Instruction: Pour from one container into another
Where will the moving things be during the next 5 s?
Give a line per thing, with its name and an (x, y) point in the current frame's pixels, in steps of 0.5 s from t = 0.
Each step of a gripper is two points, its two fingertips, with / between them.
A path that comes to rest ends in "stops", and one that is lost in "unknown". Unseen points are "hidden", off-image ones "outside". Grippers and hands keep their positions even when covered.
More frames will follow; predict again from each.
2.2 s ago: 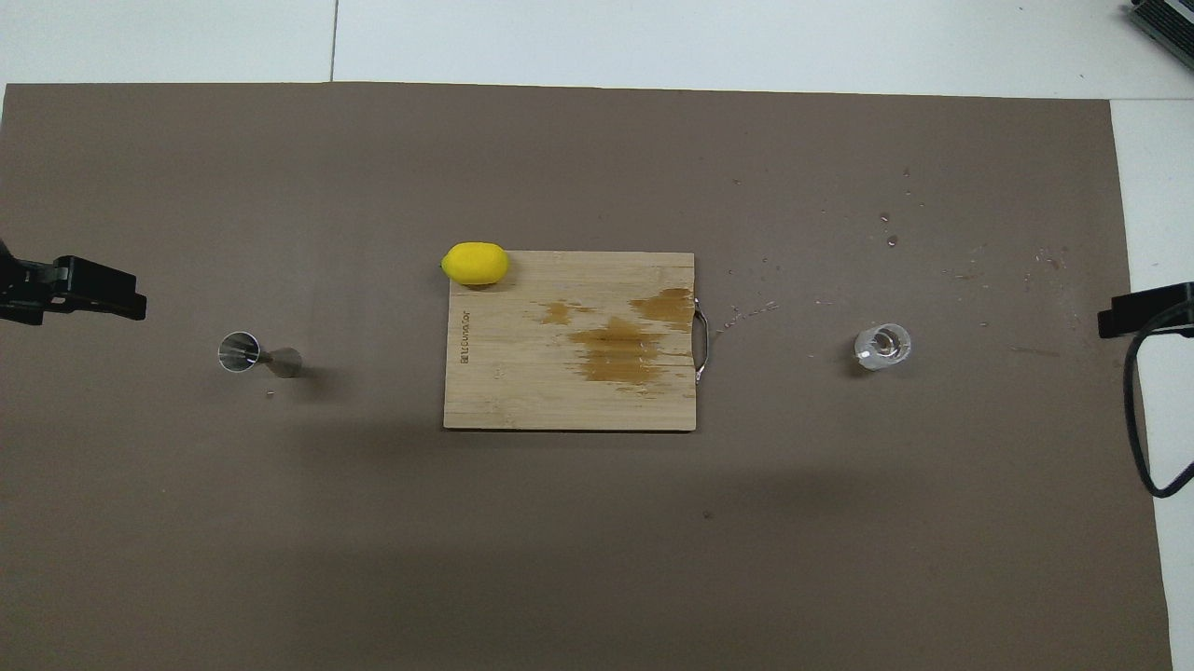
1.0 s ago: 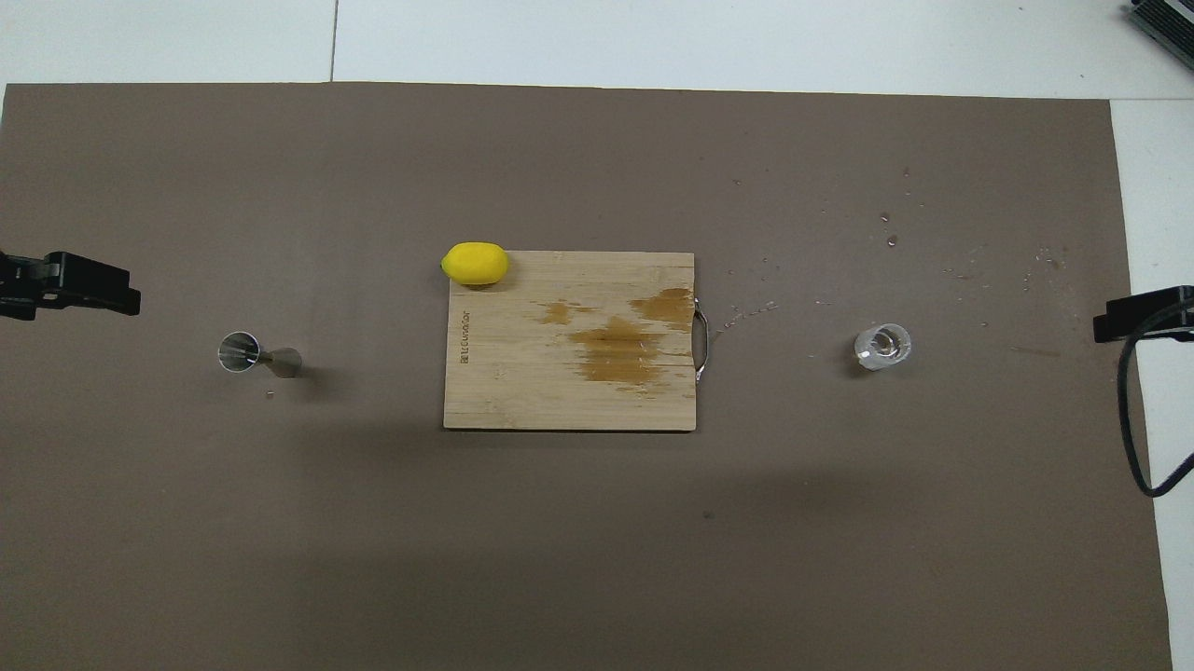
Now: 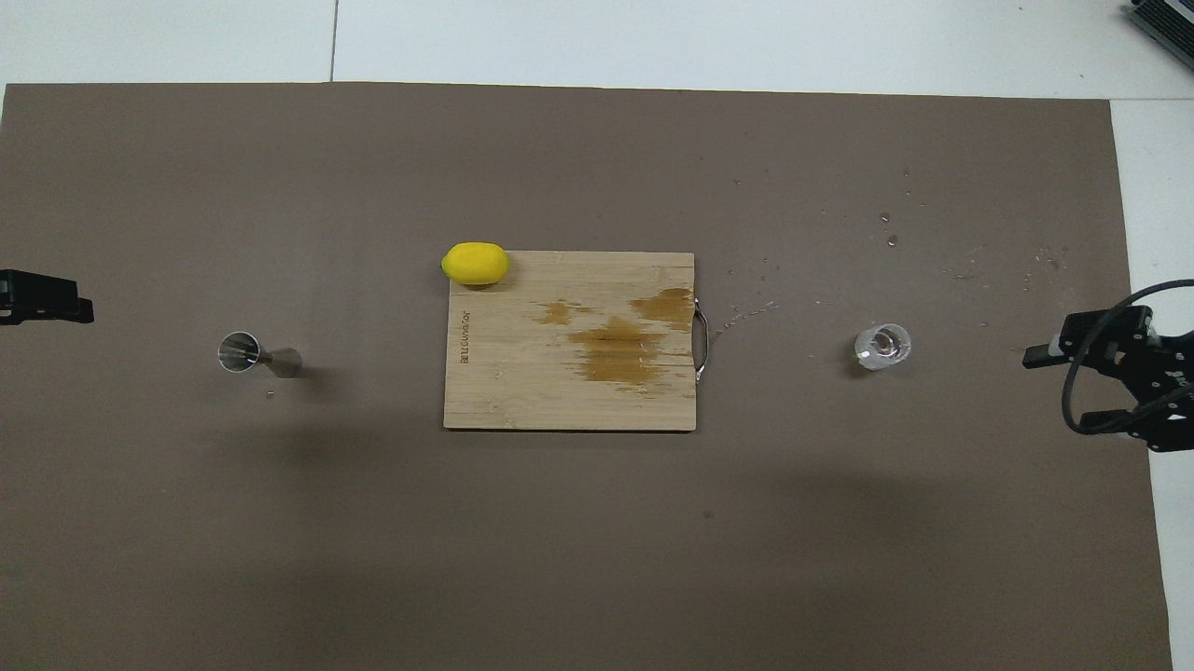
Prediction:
robot's left gripper: (65, 309)/outside (47, 306)/outside (47, 293)/(28, 380) (52, 293)/(53, 389) (51, 289)/(49, 382) (54, 294)/(44, 377) (54, 292)/(44, 373) (85, 301)/(71, 378) (74, 305)/(74, 387) (100, 298)/(112, 374) (112, 314)/(136, 366)
robot's right gripper: (1080, 420)/(1027, 360) (1039, 419)/(1014, 347) (1013, 407)/(1002, 337) (976, 407)/(970, 332) (944, 403)/(937, 332) (932, 383)/(924, 314) (904, 380)/(896, 314) (897, 381)/(890, 316) (893, 383)/(885, 318) (886, 379)/(879, 316) (881, 374)/(876, 321)

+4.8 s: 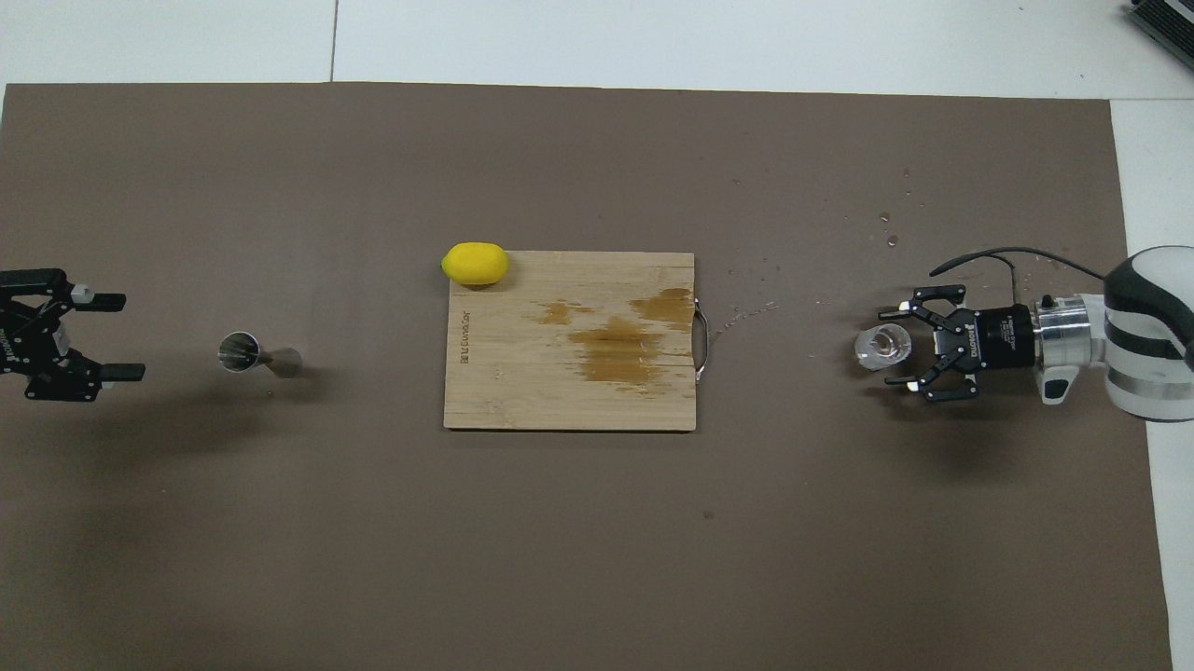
small clear glass: (881, 347) (881, 348) (881, 340) (882, 323) (879, 309) (853, 303) (830, 300) (824, 296) stops
robot's left gripper: (106, 303)/(124, 371) (121, 335)/(154, 374) (88, 349)/(139, 347) (97, 379)/(140, 323) (145, 390)/(173, 320) (186, 388)/(201, 314) (218, 403)/(229, 329) (227, 403)/(237, 329) (237, 402)/(247, 328) (226, 402)/(235, 327) (228, 400)/(236, 329)
robot's right gripper: (884, 377)/(878, 318) (876, 365)/(872, 330) (875, 359)/(872, 324) (878, 339)/(876, 302) (872, 328)/(872, 289) (845, 319)/(845, 280) (820, 319)/(820, 279) (815, 316)/(815, 275) stops

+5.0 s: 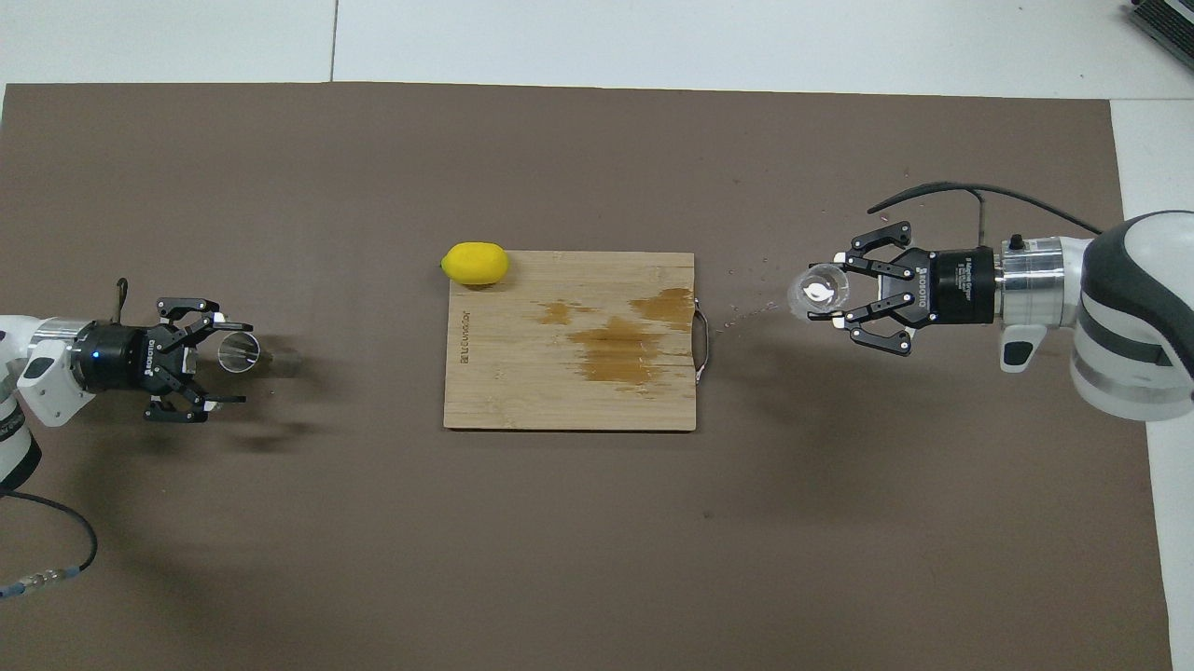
small clear glass: (819, 293) (819, 293) (819, 291) (821, 285) (818, 284) (819, 283) (823, 282) (821, 281) (814, 284) (793, 285) (759, 285)
metal jigger: (257, 356) (258, 361) (263, 356) (342, 351) (428, 349) (522, 341) (556, 334) (565, 335) (564, 334) (558, 324) (558, 324)
robot's left gripper: (228, 399)/(236, 329) (238, 384)/(242, 344) (244, 375)/(250, 333) (324, 367)/(331, 324) (421, 372)/(425, 329) (532, 356)/(528, 314) (568, 346)/(560, 305) (580, 347)/(571, 308) (578, 347)/(570, 308) (566, 362)/(549, 291) (520, 337)/(500, 266)
robot's right gripper: (807, 312)/(808, 271) (807, 312)/(808, 271) (807, 312)/(808, 271) (809, 307)/(811, 266) (804, 306)/(805, 263) (806, 305)/(809, 261) (811, 304)/(813, 262) (808, 304)/(811, 261) (804, 306)/(806, 264) (785, 307)/(787, 265) (749, 307)/(752, 265)

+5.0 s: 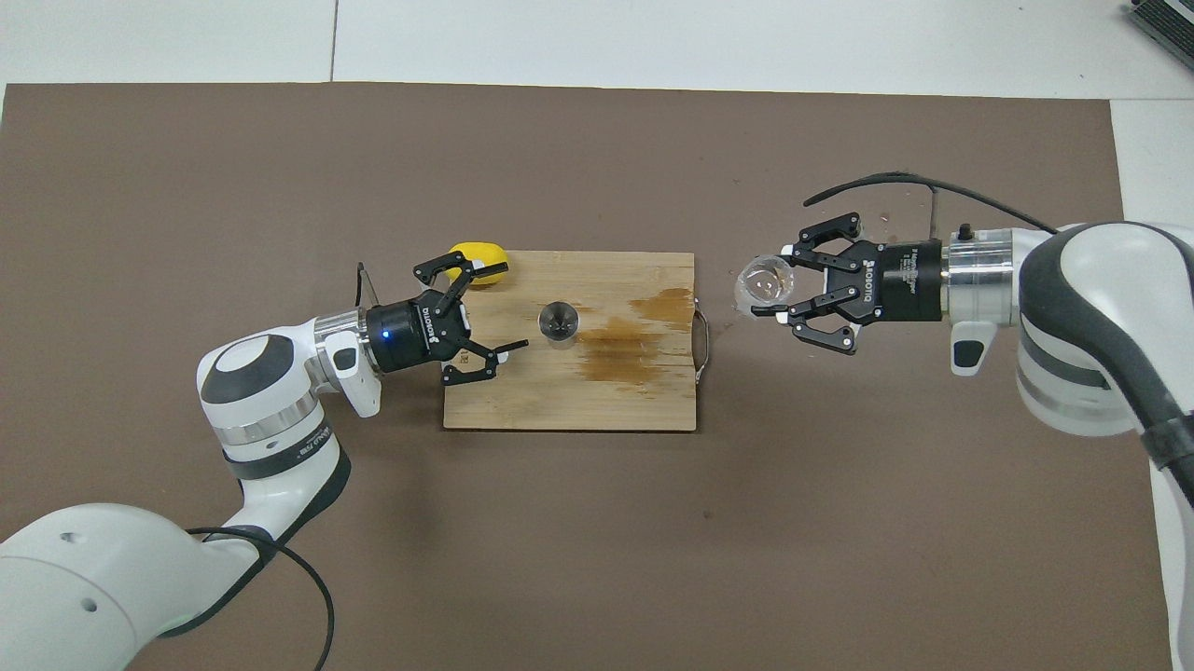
small clear glass: (763, 285) (705, 280) (653, 297) (611, 314) (600, 307) (593, 304) (588, 310) (589, 319) (588, 317) (593, 313) (583, 316)
robot's left gripper: (525, 337)/(505, 266) (426, 352)/(415, 277) (262, 397)/(262, 316) (140, 428)/(147, 343) (72, 412)/(69, 327) (68, 400)/(34, 324) (72, 402)/(1, 349) (52, 400)/outside (36, 398)/outside (18, 404)/outside (62, 383)/outside
robot's right gripper: (753, 308)/(756, 265) (692, 305)/(696, 262) (628, 324)/(633, 281) (608, 338)/(611, 296) (600, 330)/(605, 288) (594, 324)/(599, 282) (590, 331)/(593, 290) (595, 341)/(595, 300) (594, 338)/(594, 296) (602, 334)/(602, 292) (590, 338)/(589, 296)

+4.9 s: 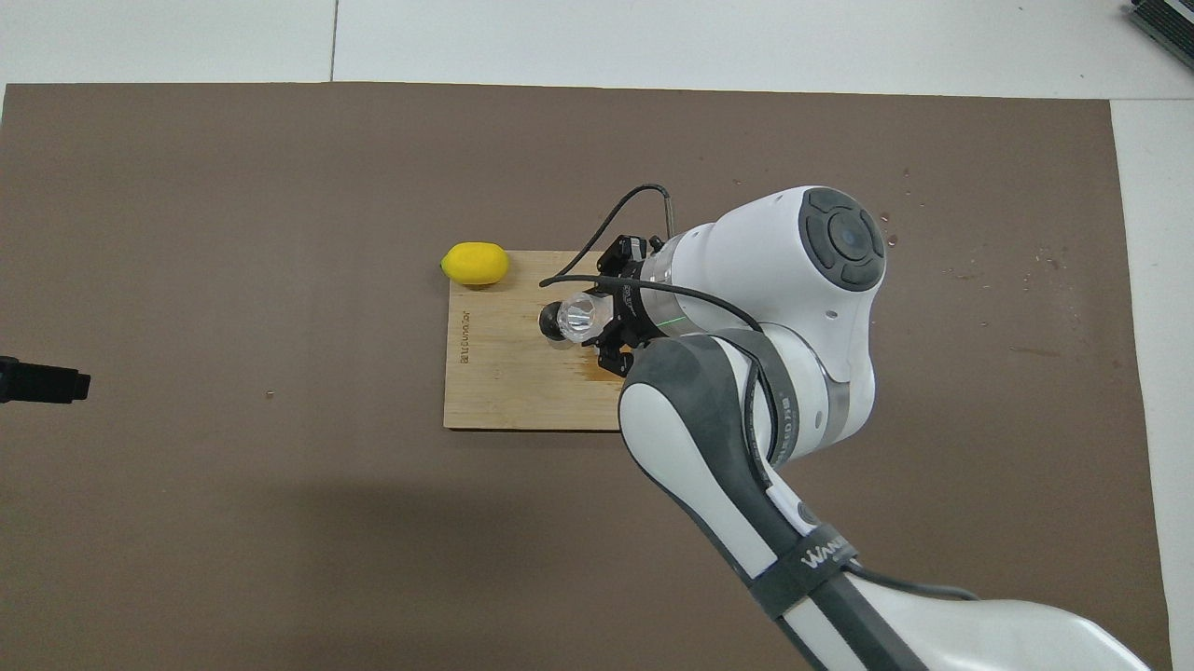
small clear glass: (582, 317) (584, 313) (580, 311) (580, 311) (580, 311) (579, 310) (578, 308) (574, 304) (576, 286) (625, 257) (719, 246)
robot's left gripper: (56, 386)/outside (50, 351)/outside (71, 315)/outside (58, 312)/outside (63, 304)/outside stops
robot's right gripper: (591, 339)/(590, 298) (594, 336)/(594, 294) (591, 332)/(592, 291) (592, 330)/(593, 289) (593, 330)/(594, 288) (590, 326)/(592, 284) (592, 325)/(593, 284) (591, 326)/(593, 284) (577, 311)/(582, 269) (619, 277)/(626, 233) (714, 269)/(719, 225)

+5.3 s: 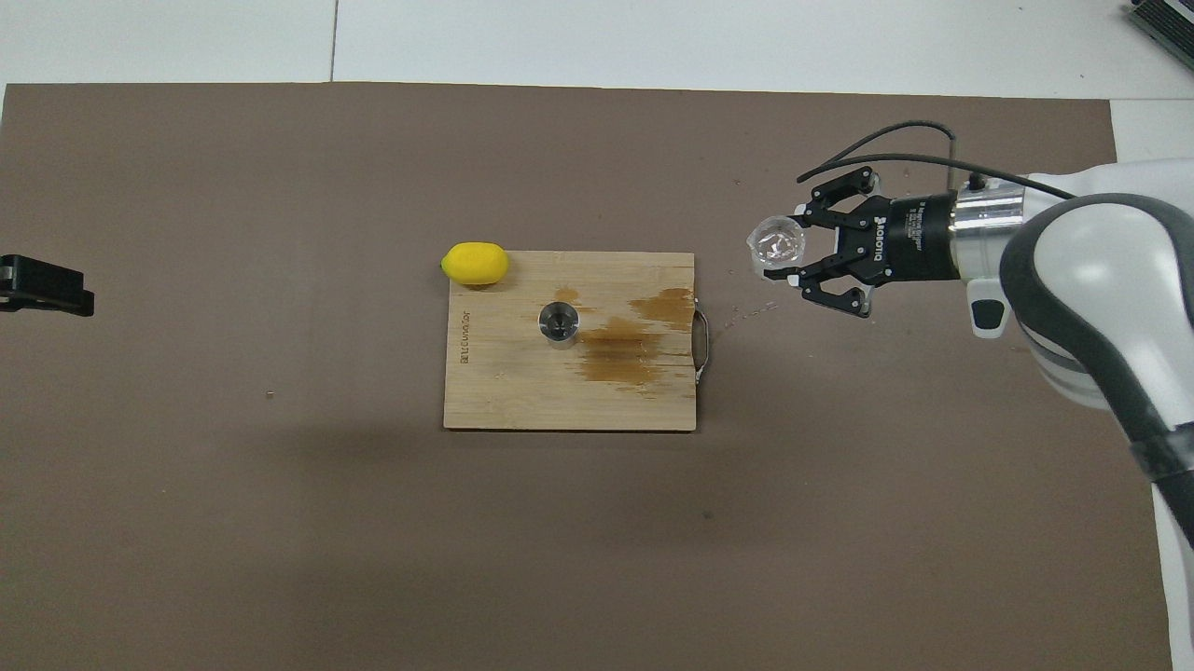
small clear glass: (776, 246) (857, 276) (899, 306) (878, 326) (883, 328) (876, 323) (849, 317) (837, 319) stops
robot's right gripper: (766, 271)/(771, 227) (848, 299)/(850, 257) (888, 326)/(890, 286) (868, 342)/(868, 306) (875, 344)/(876, 308) (869, 339)/(870, 303) (838, 333)/(840, 297) (829, 334)/(832, 299) stops

